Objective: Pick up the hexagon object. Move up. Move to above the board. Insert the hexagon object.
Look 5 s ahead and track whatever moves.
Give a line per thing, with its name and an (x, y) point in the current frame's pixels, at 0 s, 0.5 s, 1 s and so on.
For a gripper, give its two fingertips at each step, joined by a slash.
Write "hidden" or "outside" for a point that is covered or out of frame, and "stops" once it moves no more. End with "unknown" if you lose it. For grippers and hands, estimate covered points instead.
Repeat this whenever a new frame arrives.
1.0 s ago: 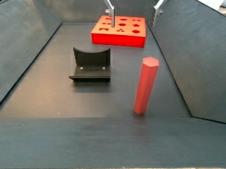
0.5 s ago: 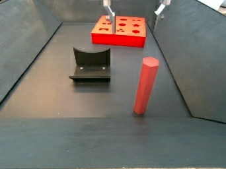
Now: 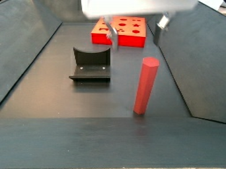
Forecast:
red hexagonal peg: (146, 85) (146, 85) (146, 85) (146, 85) (147, 84) (148, 82) (148, 80) (151, 70) (155, 55) (159, 40) (157, 28)
gripper: (118, 49)/(153, 45) (127, 72)/(159, 61) (134, 89)/(156, 71) (137, 94)/(159, 75) (138, 94)/(160, 75) (144, 87)/(154, 79) (143, 85)/(153, 76) (143, 82)/(153, 74) (146, 63)/(157, 55) (154, 45)/(164, 38) (168, 11)/(178, 7)

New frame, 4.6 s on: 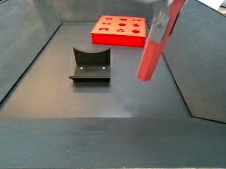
red hexagonal peg: (160, 37) (157, 26) (153, 16) (150, 6) (141, 1) hidden hidden hidden (132, 3) (136, 8) (139, 13)
gripper: (156, 38)/(166, 32) (171, 4)/outside outside outside outside outside outside outside outside outside (136, 4)/(146, 5)

